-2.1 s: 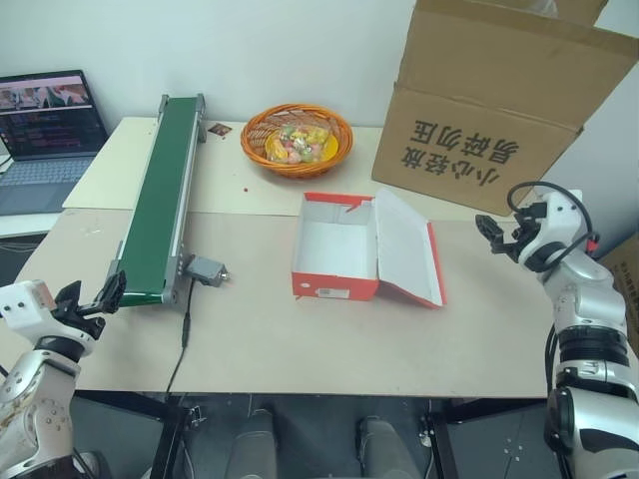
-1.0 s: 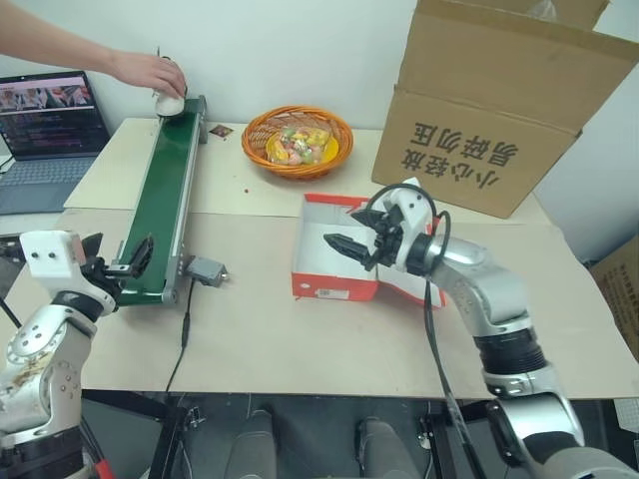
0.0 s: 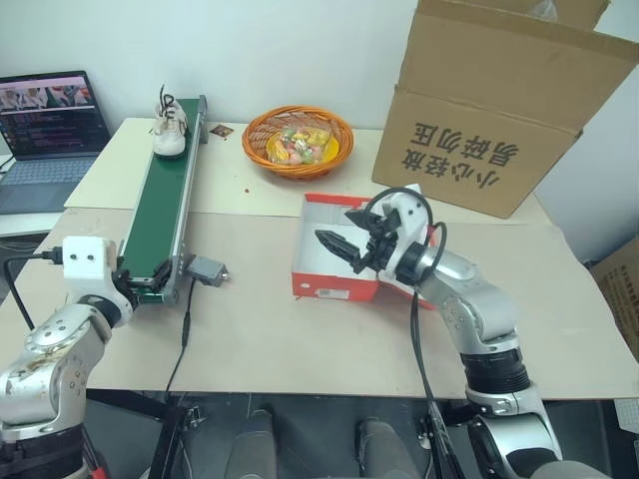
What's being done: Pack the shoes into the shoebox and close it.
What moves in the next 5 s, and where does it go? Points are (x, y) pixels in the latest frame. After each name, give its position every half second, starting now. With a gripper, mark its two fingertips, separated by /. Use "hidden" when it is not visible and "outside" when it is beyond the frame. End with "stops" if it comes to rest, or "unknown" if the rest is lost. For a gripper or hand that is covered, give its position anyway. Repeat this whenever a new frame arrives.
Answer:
white sneaker with brown stripes: (170, 131) (163, 155) (154, 183) (149, 216) (146, 249) (146, 251) (165, 193) (234, 200) (263, 197) (281, 204) (281, 203)
left gripper: (122, 257)/(170, 259) (110, 249)/(159, 253) (88, 247)/(137, 247) (101, 250)/(145, 256) (124, 253)/(161, 267) (126, 254)/(158, 267) (143, 205)/(174, 213) (213, 205)/(241, 216) (250, 206)/(278, 215) (269, 210)/(297, 220) (268, 209)/(296, 219)
right gripper: (315, 232)/(344, 213) (312, 231)/(342, 212) (306, 230)/(335, 212) (308, 215)/(338, 200) (316, 198)/(345, 188) (316, 190)/(347, 182) (321, 177)/(351, 173) (277, 206)/(298, 215) (258, 191)/(278, 206) (275, 175)/(289, 190) (271, 166)/(285, 182)

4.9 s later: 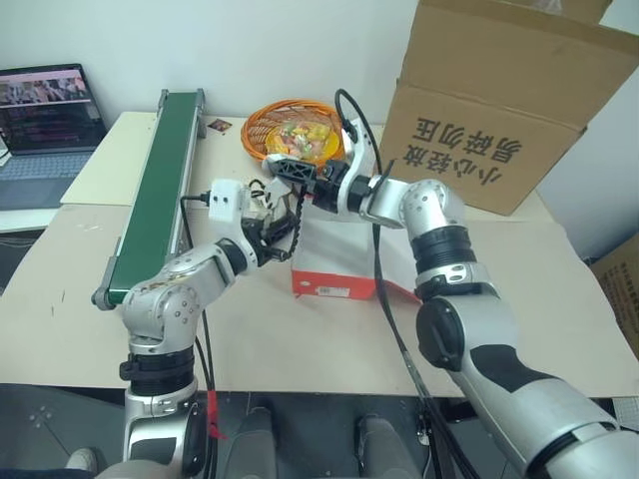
white sneaker with brown stripes: (281, 204) (282, 203) (288, 196) (323, 190) (366, 219) (366, 243) (366, 251) (359, 254) (353, 260) stops
red shoebox with hinged lid: (359, 247) (361, 247) (362, 247) (363, 247) (361, 247) (371, 246) (373, 247) (374, 249) (367, 253) stops
left gripper: (268, 210)/(296, 220) (269, 208)/(298, 218) (264, 205)/(303, 221) (263, 221)/(295, 233) (247, 229)/(278, 252) (254, 235)/(279, 269) (256, 216)/(284, 253) (251, 199)/(282, 236) (252, 194)/(283, 231) (234, 198)/(270, 227) (161, 228)/(202, 238)
right gripper: (270, 166)/(285, 183) (275, 169)/(285, 181) (284, 162)/(292, 173) (318, 156)/(324, 166) (360, 189)/(365, 198) (354, 212)/(359, 219) (353, 225)/(360, 231) (340, 231)/(350, 236) (334, 214)/(342, 219) (353, 146)/(367, 145) (315, 202)/(336, 183)

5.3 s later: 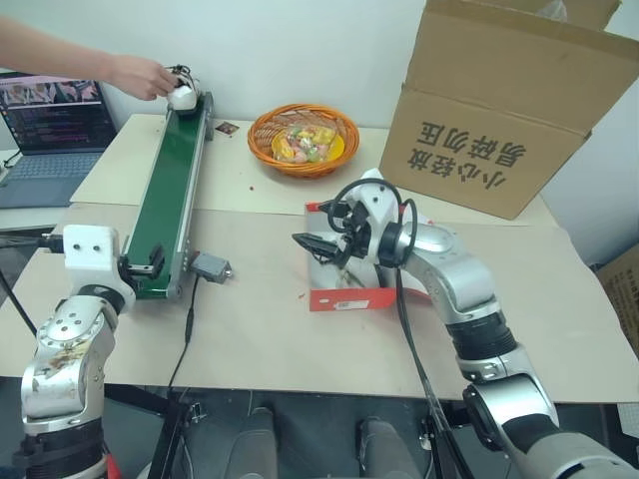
white sneaker with brown stripes: (183, 93) (177, 113) (169, 136) (161, 163) (152, 194) (147, 223) (157, 235) (163, 208) (225, 184) (282, 173) (299, 164)
left gripper: (118, 245)/(161, 244) (117, 241)/(160, 240) (118, 243)/(161, 242) (123, 251)/(167, 250) (129, 254)/(175, 254) (123, 253)/(162, 253) (128, 247)/(160, 250) (133, 227)/(163, 232) (190, 208)/(218, 213) (241, 198)/(270, 203) (255, 189)/(286, 196)
right gripper: (292, 236)/(318, 207) (304, 228)/(332, 204) (307, 226)/(335, 204) (305, 224)/(334, 204) (305, 221)/(335, 201) (307, 217)/(338, 199) (309, 216)/(339, 198) (309, 216)/(339, 198) (295, 195)/(318, 193) (310, 177)/(323, 193) (343, 164)/(351, 191)

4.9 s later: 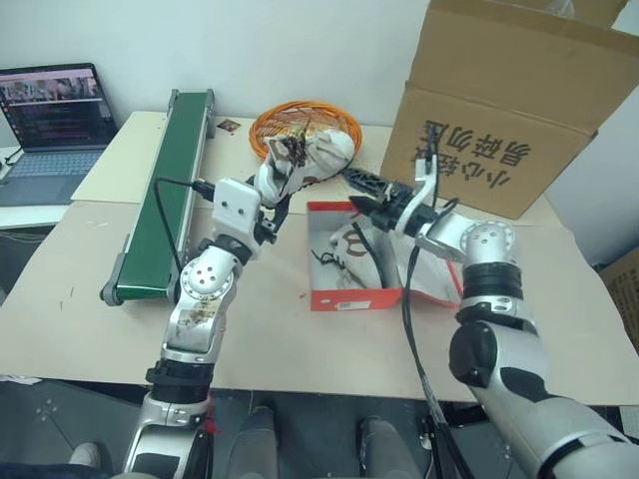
white sneaker with brown stripes: (302, 165) (283, 155) (291, 169) (295, 173) (296, 171) (306, 164) (348, 146) (343, 192) (337, 239) (330, 266) (324, 266)
left gripper: (258, 190)/(289, 197) (242, 185)/(272, 192) (251, 195)/(280, 202) (254, 198)/(283, 205) (255, 195)/(285, 203) (252, 194)/(289, 205) (237, 201)/(280, 216) (234, 208)/(277, 222) (231, 215)/(274, 228) stops
right gripper: (341, 172)/(349, 198) (330, 140)/(338, 171) (327, 123)/(333, 159) (304, 138)/(311, 169) (289, 154)/(298, 175) (304, 152)/(310, 166) (348, 132)/(354, 145) (338, 185)/(344, 190) (327, 237)/(335, 235) (315, 266)/(325, 260) (303, 258)/(315, 251)

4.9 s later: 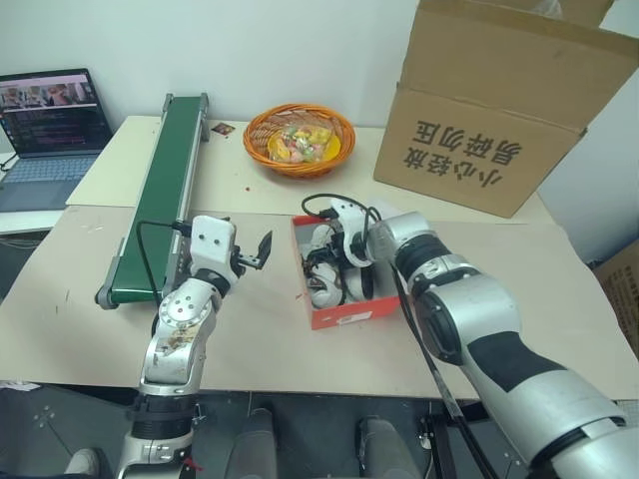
white sneaker with brown stripes: (355, 265) (353, 263) (354, 263) (360, 261) (362, 262) (358, 262) (351, 255) (344, 251) (340, 251) hidden hidden
white sneaker with brown stripes: (324, 266) (324, 265) (326, 265) (330, 261) (332, 262) (328, 262) (321, 257) (315, 253) (309, 252) hidden hidden
red shoebox with hinged lid: (366, 263) (368, 262) (368, 262) (376, 261) (378, 262) (374, 262) (367, 254) (358, 243) (345, 237) (329, 247) (328, 253)
left gripper: (229, 219)/(272, 231) (231, 214)/(274, 227) (232, 214)/(275, 227) (224, 213)/(268, 225) (252, 226)/(281, 260) (267, 234)/(287, 282) (273, 243)/(291, 290) (276, 251)/(292, 298) (280, 255)/(294, 302) (278, 251)/(294, 298) (270, 249)/(291, 294)
right gripper: (304, 262)/(316, 256) (301, 239)/(315, 230) (323, 205)/(332, 203) (402, 189)/(410, 189) (430, 229)/(438, 229) (427, 296)/(434, 300) (401, 296)/(407, 302) (395, 264)/(400, 265) (377, 237)/(383, 236) (310, 194)/(318, 194) (315, 139)/(323, 136)

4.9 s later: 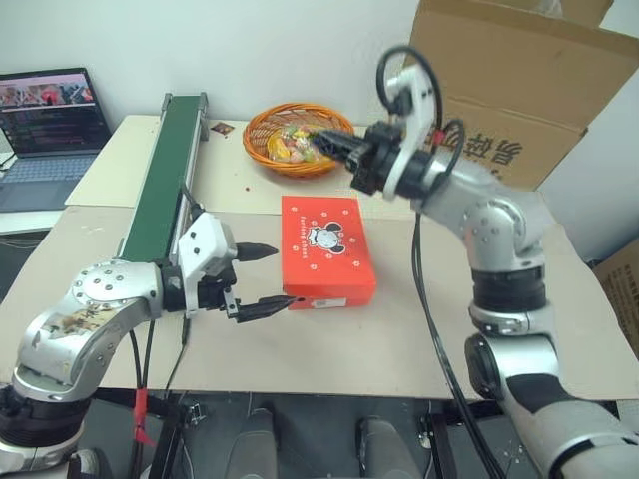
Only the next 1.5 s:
left gripper: (279, 250)/(298, 298) (236, 242)/(266, 277) (194, 233)/(234, 256) (171, 228)/(220, 242)
right gripper: (310, 137)/(318, 134) (336, 149)/(344, 147) (362, 161)/(370, 160) (383, 185)/(390, 184)

